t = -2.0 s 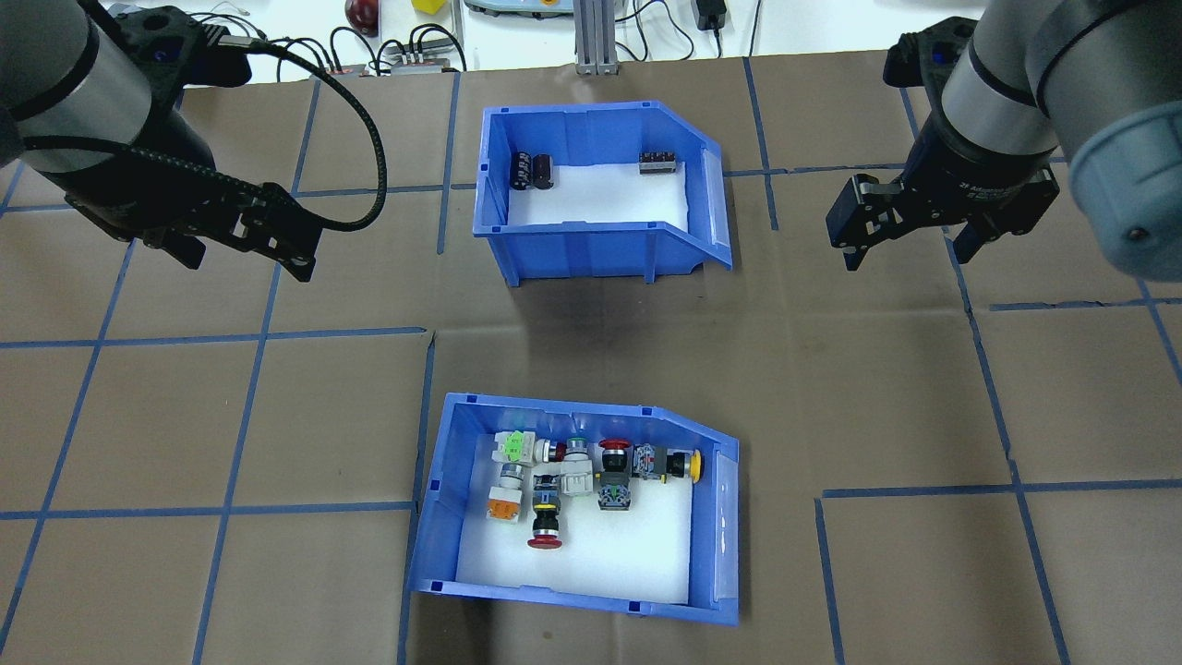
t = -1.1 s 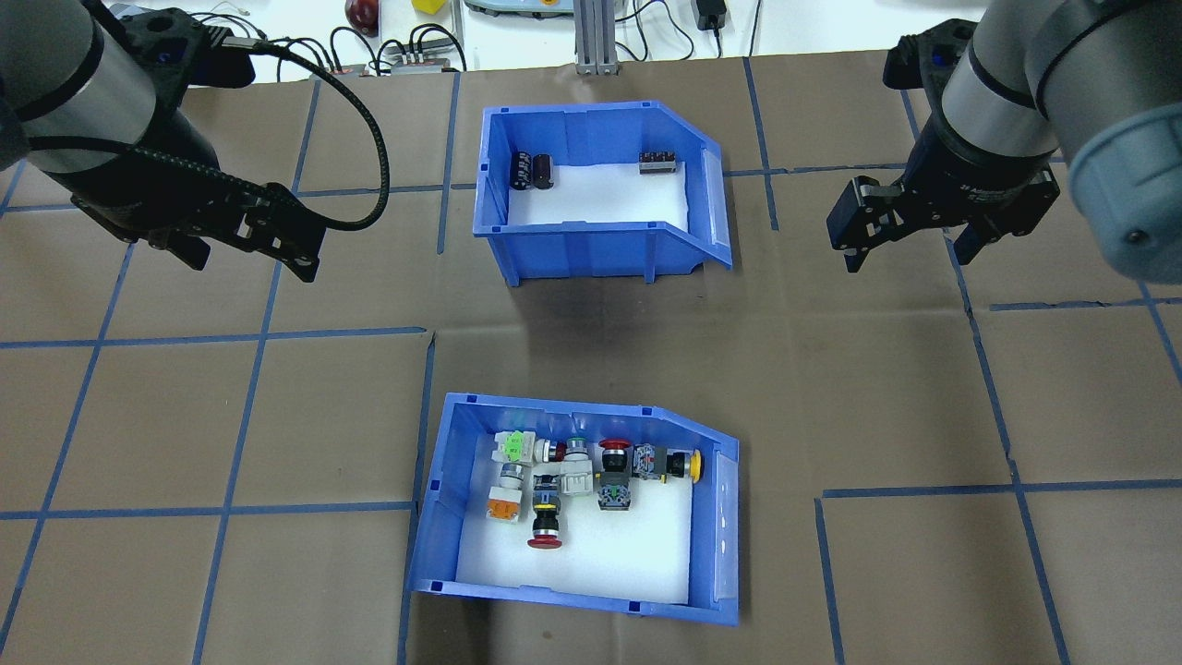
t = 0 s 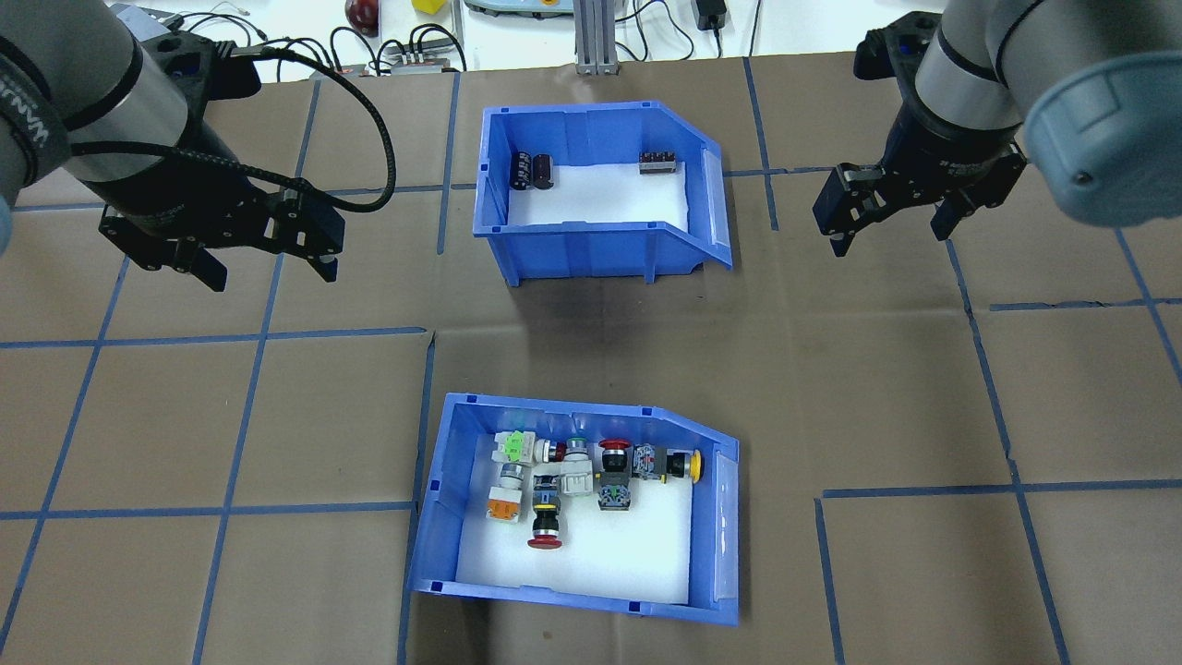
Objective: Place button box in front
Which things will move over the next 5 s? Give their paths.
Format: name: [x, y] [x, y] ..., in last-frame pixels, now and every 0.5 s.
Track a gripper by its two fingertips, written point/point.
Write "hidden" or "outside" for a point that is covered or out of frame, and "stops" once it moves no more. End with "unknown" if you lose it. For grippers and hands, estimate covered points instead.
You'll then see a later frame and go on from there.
blue bin with push buttons: [578, 508] [578, 508] [578, 508] [578, 508] [578, 508] [578, 508] [578, 508] [579, 509] [581, 503] [570, 463] [549, 386]
blue bin with black capacitors: [602, 192] [602, 192] [602, 192] [602, 192] [602, 192] [602, 192] [602, 190] [602, 175] [632, 135] [729, 101] [865, 103]
left gripper: [218, 288]/[331, 279] [321, 399]/[418, 335] [375, 467]/[442, 378] [462, 603]/[488, 500] [497, 648]/[515, 546] [507, 653]/[520, 558] [515, 640]/[524, 567] [525, 624]/[529, 583] [525, 620]/[527, 586] [512, 591]/[516, 556] [499, 512]/[502, 478]
right gripper: [839, 253]/[940, 236] [751, 208]/[818, 162] [685, 206]/[727, 144] [596, 233]/[609, 146] [573, 256]/[578, 168] [565, 275]/[571, 191] [568, 265]/[573, 197] [573, 231]/[574, 191] [603, 190]/[602, 152] [711, 152]/[709, 114] [873, 146]/[870, 110]

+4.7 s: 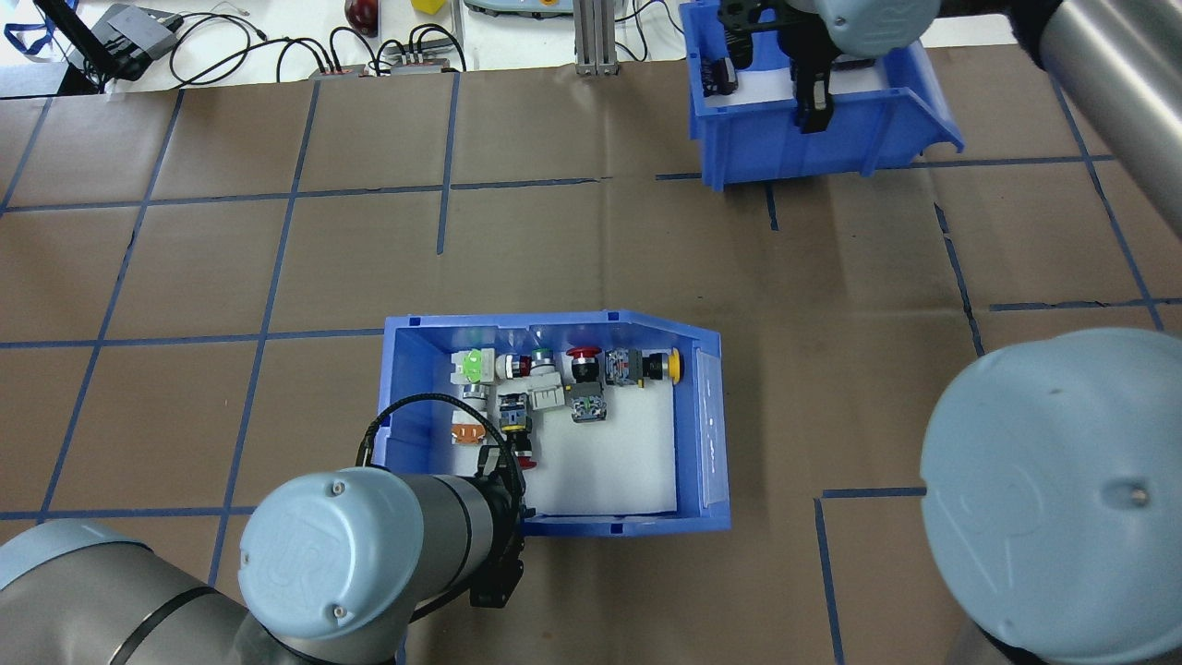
blue bin with push buttons: [550, 425] [548, 349] [553, 289] [592, 233] [626, 195] [627, 211] [620, 223] stops
blue bin with black capacitors: [816, 85] [912, 121] [979, 149] [999, 186] [1006, 223] [1000, 256] [988, 281] [963, 317] [919, 358] [853, 397] [787, 421]
left gripper: [502, 560]/[506, 525] [496, 467]/[498, 434] [496, 391]/[498, 361] [540, 314]/[540, 285] [580, 259]/[580, 232] [582, 257]/[582, 223] [556, 248]/[566, 184] [494, 241]/[552, 186] [428, 229]/[524, 208] [358, 235]/[462, 253] [287, 293]/[394, 312]
right gripper: [813, 129]/[811, 92] [932, 162]/[928, 126] [1018, 191]/[1012, 155] [1043, 238]/[1036, 204] [1053, 285]/[1046, 252] [1050, 324]/[1042, 290] [1039, 352]/[1031, 319] [1013, 396]/[1006, 362] [959, 448]/[953, 412] [871, 500]/[868, 463] [791, 540]/[789, 502]

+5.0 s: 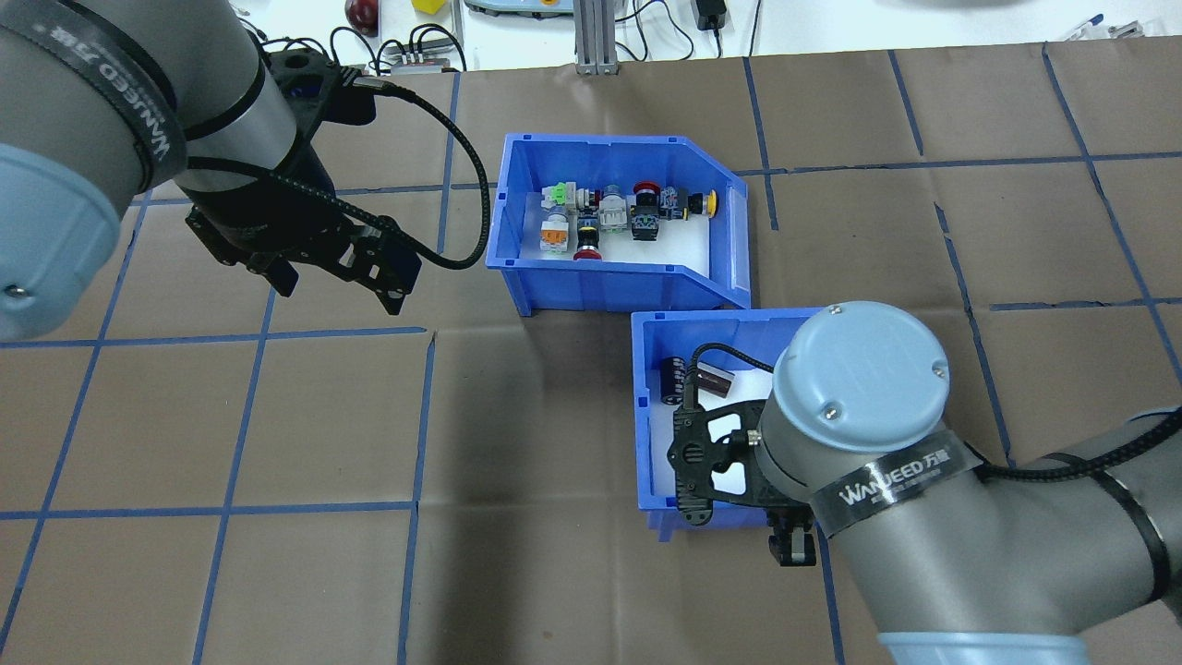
blue bin with black capacitors: [785, 421] [739, 436] [693, 452] [682, 458] [683, 472] stops
right gripper: [789, 541]/[787, 502] [736, 561]/[733, 522] [683, 580]/[679, 541] [669, 587]/[666, 546] [665, 601]/[660, 520] [676, 559]/[669, 457] [713, 495]/[726, 387] [834, 331]/[904, 258] [845, 295]/[940, 268] [848, 271]/[960, 278] [848, 256]/[961, 267]

